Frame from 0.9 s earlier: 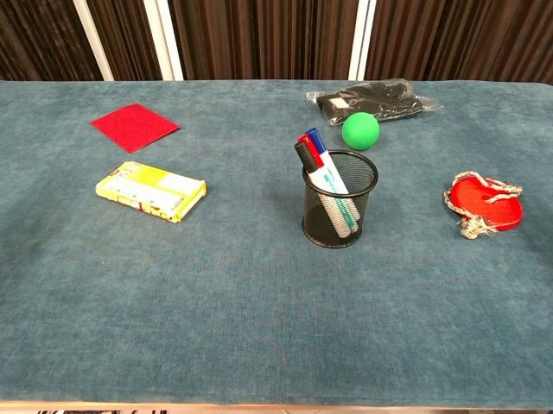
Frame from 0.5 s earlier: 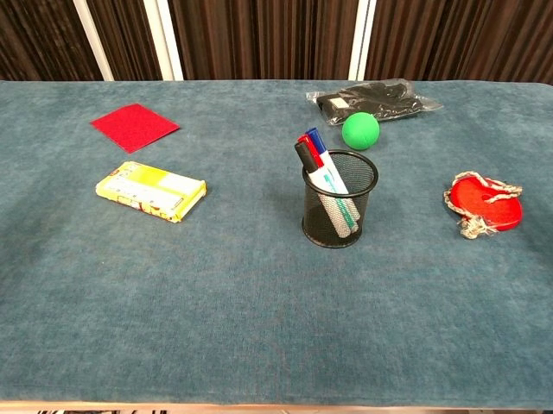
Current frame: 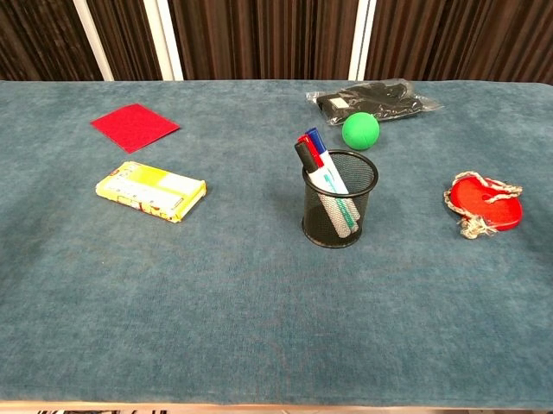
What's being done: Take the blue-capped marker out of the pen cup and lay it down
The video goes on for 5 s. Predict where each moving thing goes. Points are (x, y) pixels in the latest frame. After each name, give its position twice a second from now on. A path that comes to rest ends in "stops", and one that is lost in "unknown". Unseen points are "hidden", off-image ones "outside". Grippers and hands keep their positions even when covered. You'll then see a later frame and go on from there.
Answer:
robot's right hand: outside outside outside (456, 100) (386, 111) (351, 111) (331, 114) (321, 118) (319, 119) (316, 122) (314, 120)

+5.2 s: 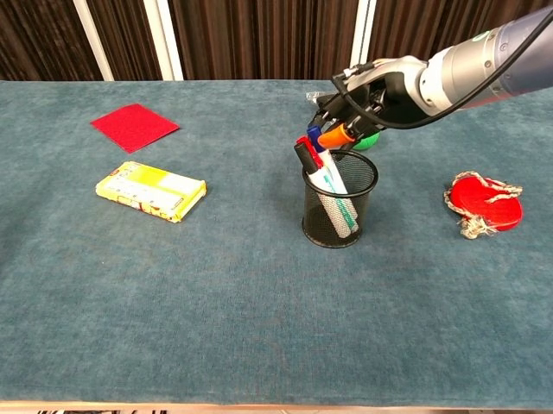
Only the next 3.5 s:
blue-capped white marker: (334, 173) (370, 117) (428, 77) (428, 133) (388, 198) (380, 211) stops
robot's right hand: (316, 117) (353, 53) outside (418, 90) (398, 150) (439, 56) outside outside

